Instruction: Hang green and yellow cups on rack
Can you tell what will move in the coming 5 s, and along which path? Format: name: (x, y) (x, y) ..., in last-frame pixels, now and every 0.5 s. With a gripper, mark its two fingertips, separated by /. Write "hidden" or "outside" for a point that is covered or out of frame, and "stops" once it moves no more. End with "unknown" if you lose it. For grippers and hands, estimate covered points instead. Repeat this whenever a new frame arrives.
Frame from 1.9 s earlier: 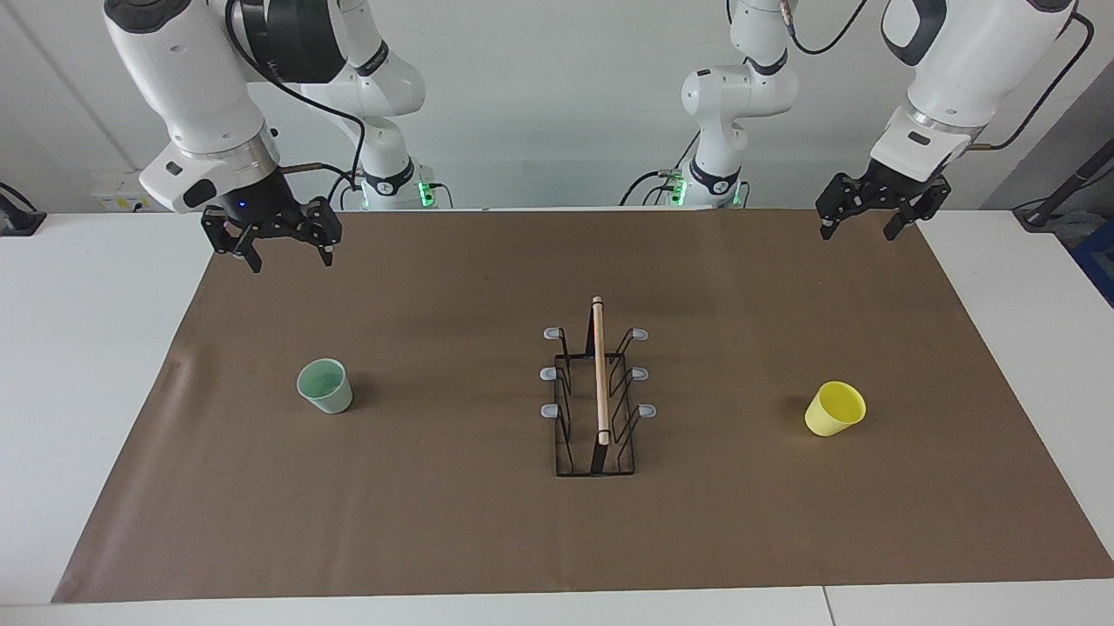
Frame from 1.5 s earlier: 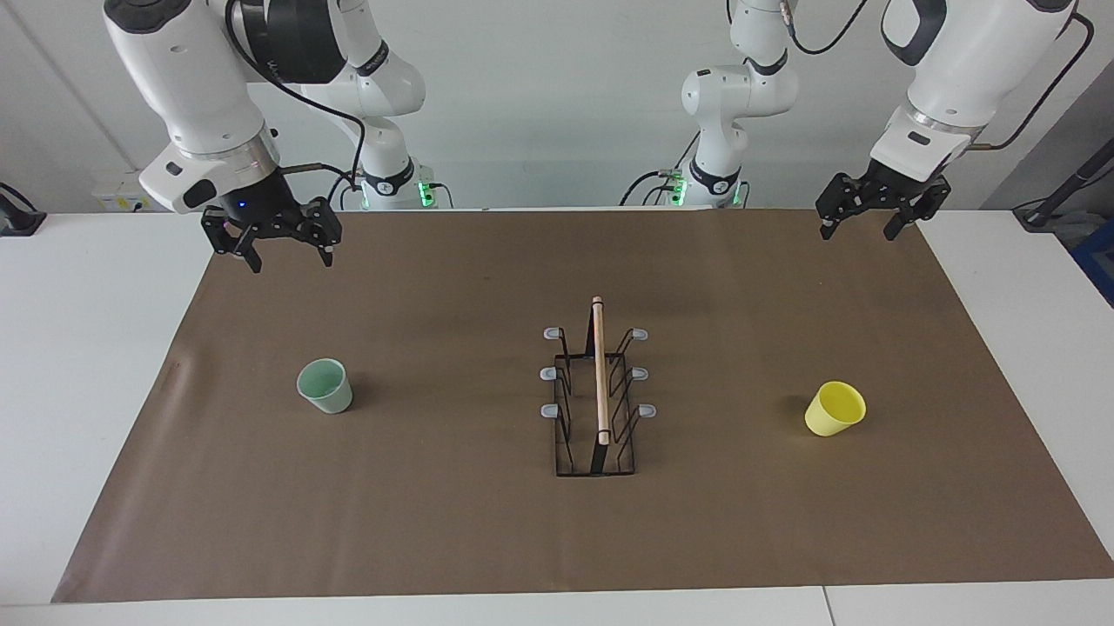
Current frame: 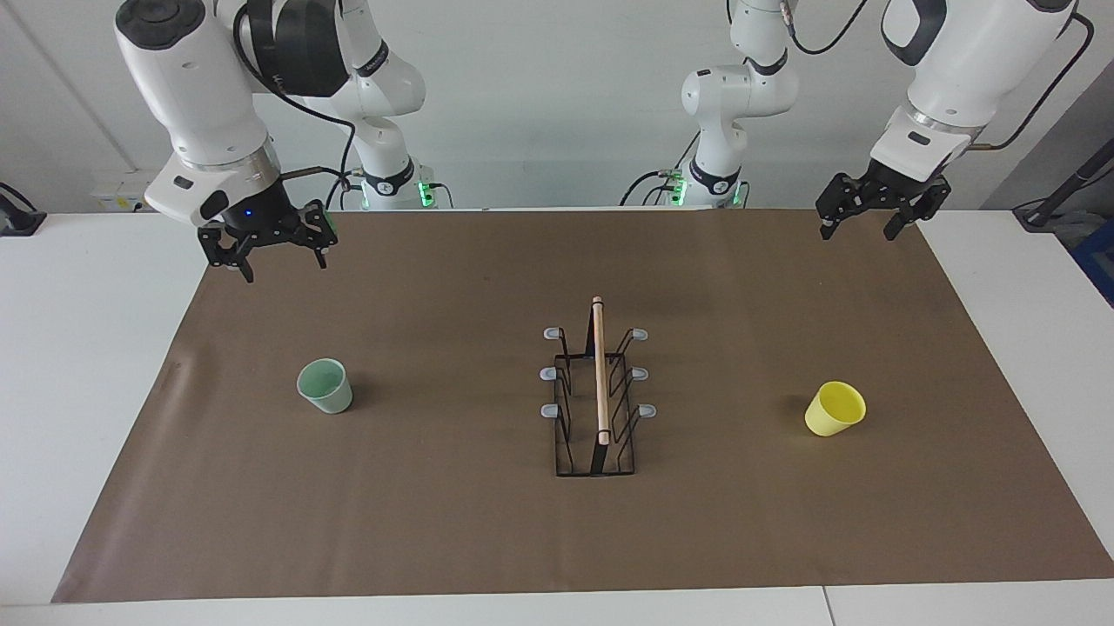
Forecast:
robot's left gripper: (829, 234)/(888, 234) (829, 234)/(888, 234) (830, 235)/(889, 235) (834, 265)/(891, 261) (852, 338)/(901, 324) (887, 357)/(899, 325) (908, 388)/(883, 345) (915, 393)/(874, 353) (897, 394)/(853, 359) (886, 393)/(840, 363) (872, 405)/(825, 377)
robot's right gripper: (254, 276)/(321, 265) (221, 286)/(281, 255) (222, 311)/(259, 271) (294, 359)/(305, 316) (324, 382)/(324, 339) (362, 393)/(358, 353) (377, 407)/(376, 368) (374, 408)/(369, 369) (352, 413)/(345, 374) (341, 415)/(334, 376) (333, 418)/(326, 379)

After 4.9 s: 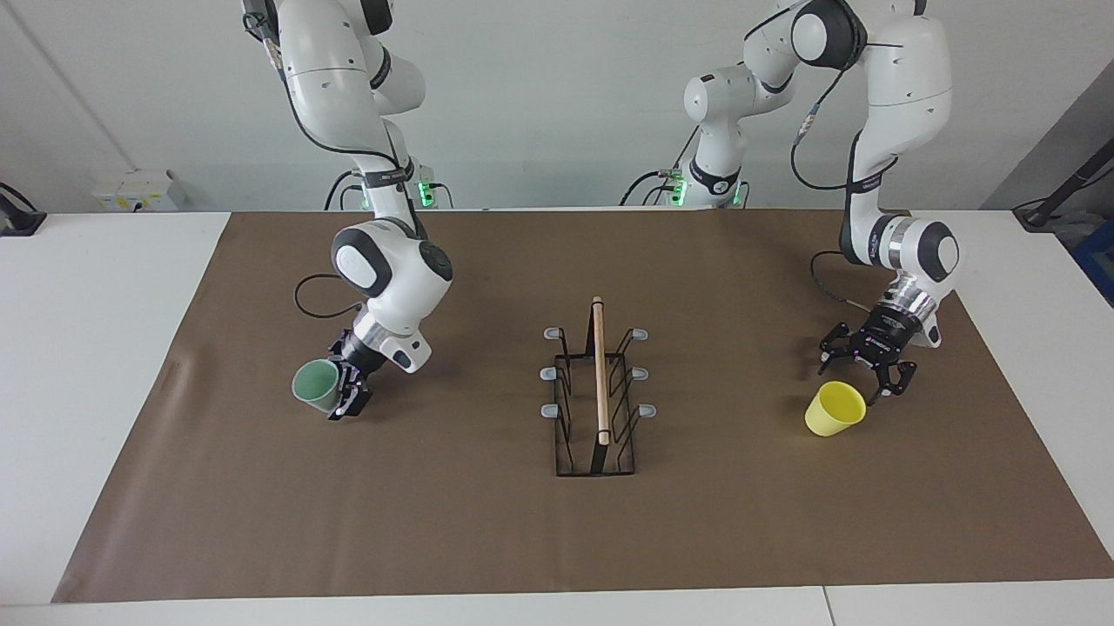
green cup: (318, 386) (306, 388) (302, 391) (300, 392) (307, 386) (330, 374) (394, 364) (465, 348) (537, 332) (557, 327) (557, 328)
yellow cup: (834, 409) (834, 409) (834, 409) (834, 409) (834, 409) (834, 409) (842, 407) (862, 391) (882, 376) (902, 370) (923, 368)
robot's left gripper: (872, 404)/(825, 376) (864, 415)/(817, 387) (858, 424)/(811, 397) (858, 432)/(809, 405) (853, 436)/(804, 410) (842, 440)/(807, 421) (851, 443)/(816, 425) (877, 426)/(847, 406) (890, 409)/(876, 389) (908, 400)/(907, 380) (922, 398)/(927, 378)
robot's right gripper: (333, 417)/(326, 379) (319, 420)/(311, 382) (307, 420)/(302, 393) (307, 421)/(302, 395) (311, 415)/(313, 388) (340, 400)/(353, 374) (389, 396)/(410, 370) (468, 391)/(494, 365) (557, 358)/(586, 332) (549, 360)/(580, 338) (557, 356)/(587, 335)

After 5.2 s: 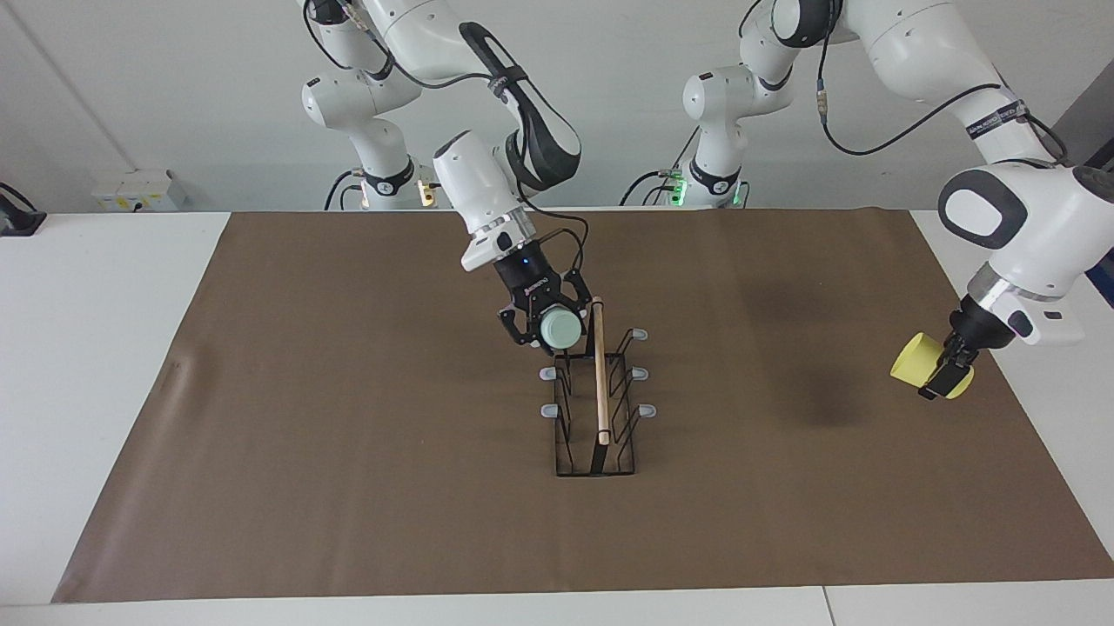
green cup: (557, 329) (554, 331) (554, 336) (552, 349) stops
yellow cup: (931, 367) (927, 357) (886, 339) (782, 316) (756, 313) (683, 323) (677, 325) (660, 324) (642, 322) (634, 342) (632, 347)
robot's left gripper: (927, 396)/(936, 375) (922, 383)/(935, 357) (866, 361)/(877, 329) (794, 345)/(798, 312) (766, 340)/(767, 310) (701, 346)/(703, 319) (697, 348)/(699, 321) (671, 347)/(675, 321) (655, 344)/(661, 319) (650, 346)/(659, 310) (680, 359)/(684, 322)
robot's right gripper: (552, 357)/(582, 337) (546, 360)/(577, 343) (541, 359)/(586, 333) (531, 363)/(576, 329) (433, 399)/(473, 357) (351, 376)/(380, 330) (328, 333)/(355, 286) (342, 299)/(384, 260) (344, 272)/(397, 250) (301, 303)/(361, 286) (289, 310)/(352, 297)

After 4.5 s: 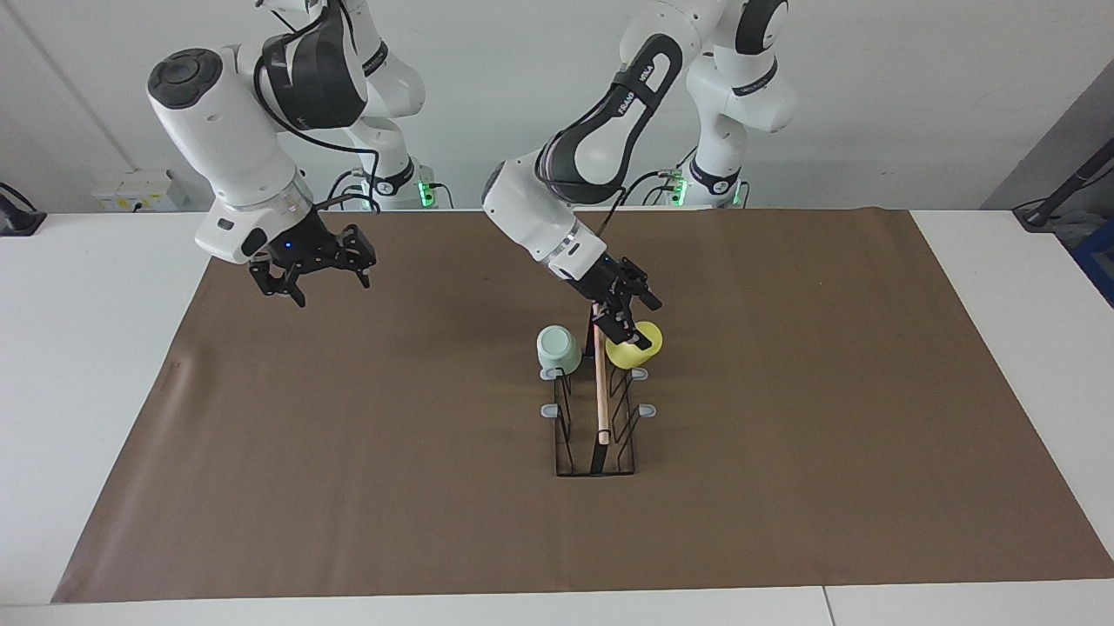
robot's left gripper: (650, 346)/(659, 310) (686, 362)/(689, 325) (788, 381)/(782, 339) (860, 404)/(862, 360) (875, 385)/(911, 360) (833, 275)/(891, 273) (837, 225)/(895, 223) stops
robot's right gripper: (300, 303)/(359, 287) (288, 311)/(351, 299) (291, 310)/(357, 304) (304, 306)/(369, 299) (338, 290)/(403, 280) (238, 285)/(306, 287) (283, 283)/(351, 279) (306, 282)/(372, 275) (328, 275)/(390, 265) (275, 253)/(342, 248) (226, 247)/(294, 245)

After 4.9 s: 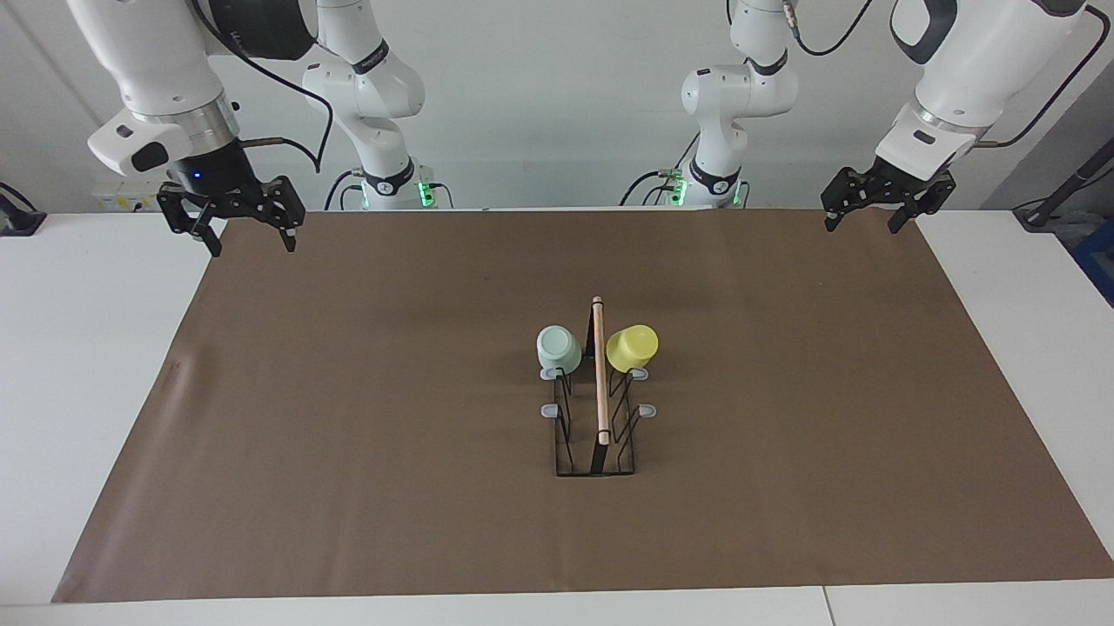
robot's left gripper: (833, 226)/(892, 227) (833, 226)/(892, 227) (833, 226)/(892, 227) (833, 226)/(892, 228) (799, 198)/(854, 205) (759, 174)/(815, 185) (807, 207)/(867, 211) (844, 250)/(904, 250) stops
robot's right gripper: (221, 248)/(289, 245) (243, 241)/(310, 242) stops

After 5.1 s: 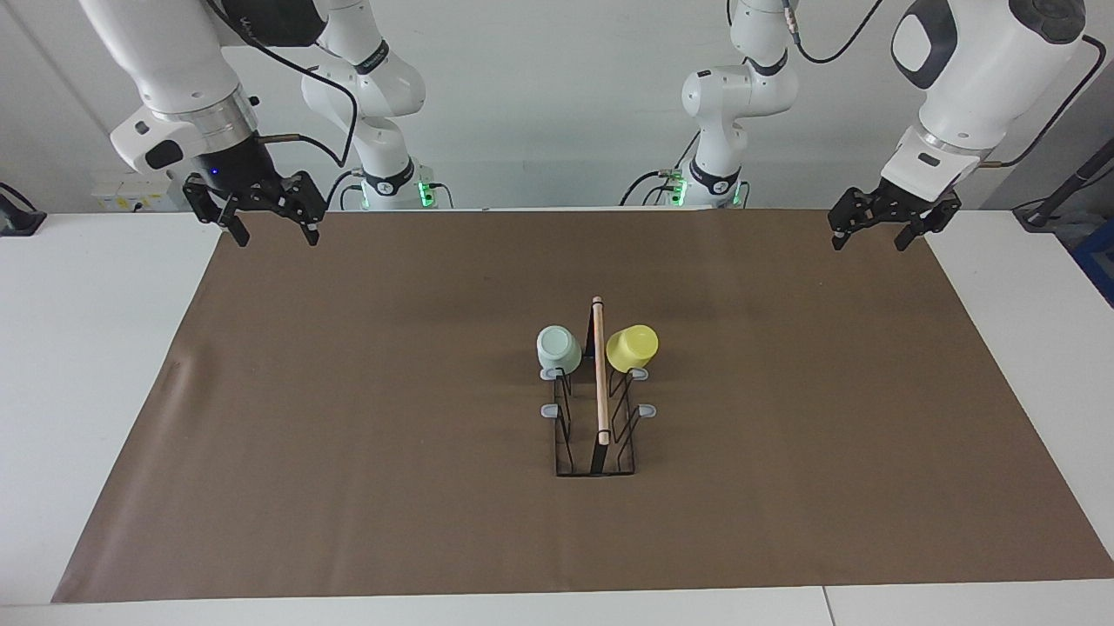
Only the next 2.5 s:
robot's right gripper: (241, 241)/(305, 242) (211, 242)/(276, 242) stops

